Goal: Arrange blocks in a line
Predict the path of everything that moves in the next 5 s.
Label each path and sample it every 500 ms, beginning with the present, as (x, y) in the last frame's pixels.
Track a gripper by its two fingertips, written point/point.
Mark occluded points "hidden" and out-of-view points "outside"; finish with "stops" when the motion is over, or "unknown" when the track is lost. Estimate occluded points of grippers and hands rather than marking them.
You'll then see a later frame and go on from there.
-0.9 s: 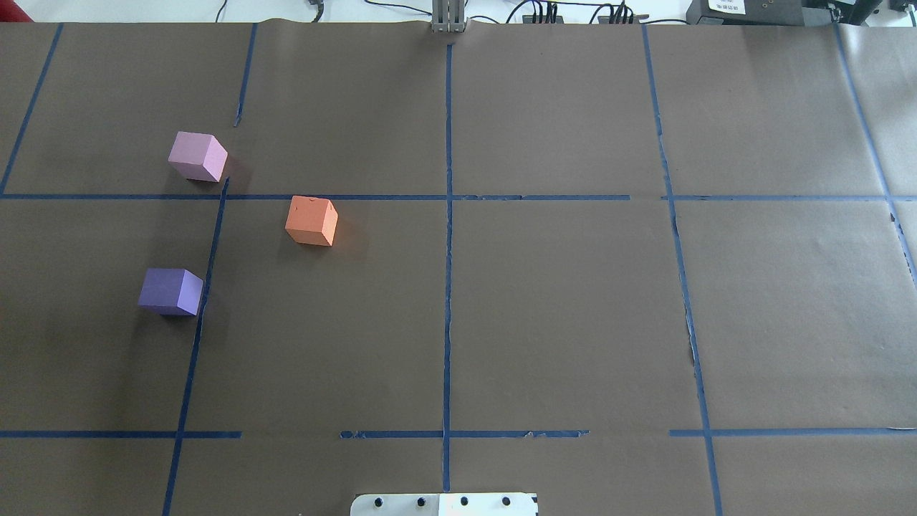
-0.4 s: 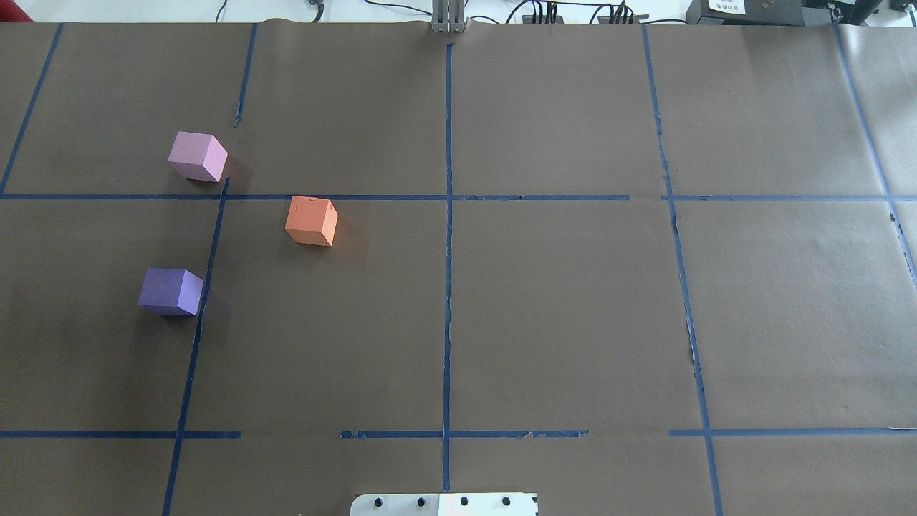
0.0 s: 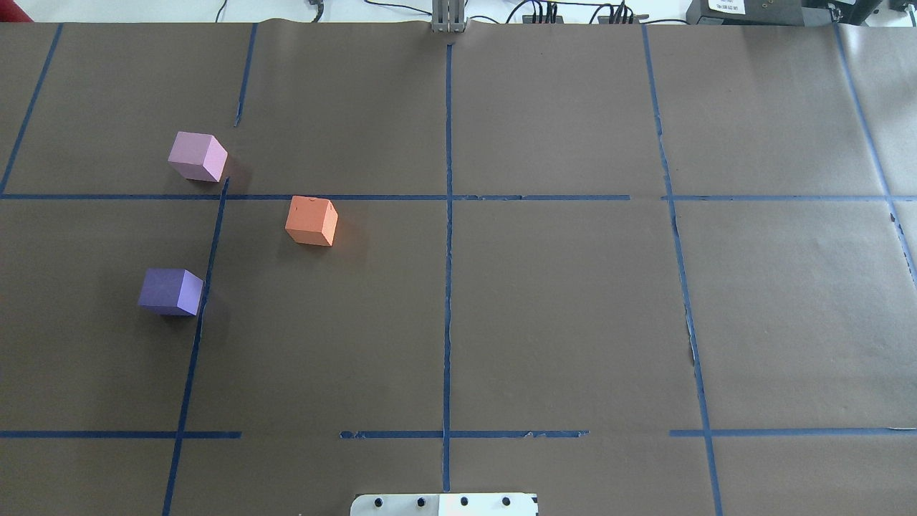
orange block: (311, 221) (311, 221) (311, 221) (311, 221) (311, 221) (306, 214) (254, 206) (195, 213) (188, 217) stops
robot's left gripper: outside (118, 159)/(169, 164) (261, 204)/(313, 203) (281, 217)/(332, 213) (284, 228)/(333, 225) (292, 232)/(334, 230) (250, 217)/(282, 215) (183, 223)/(215, 223) (173, 227)/(210, 227) (146, 200)/(198, 197) (58, 151)/(113, 154)

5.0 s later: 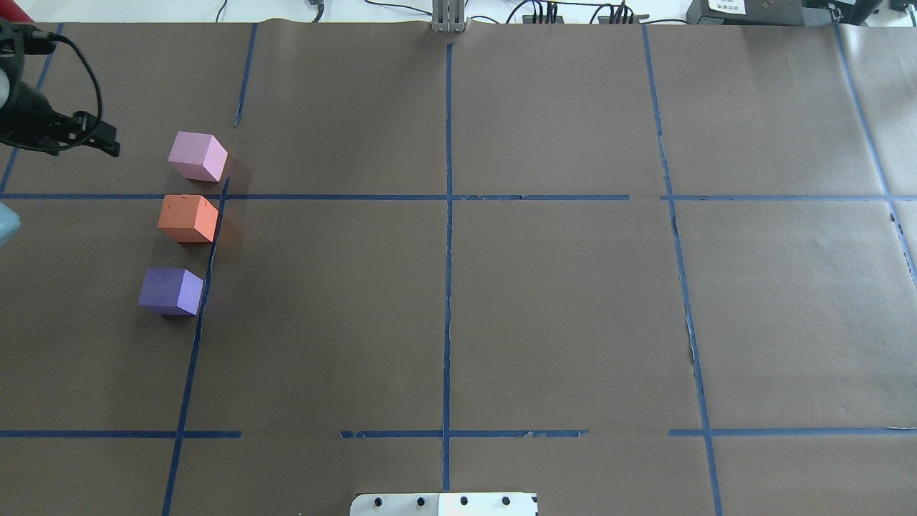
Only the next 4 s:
robot's left gripper: (58, 151)/(113, 154) outside outside outside stops

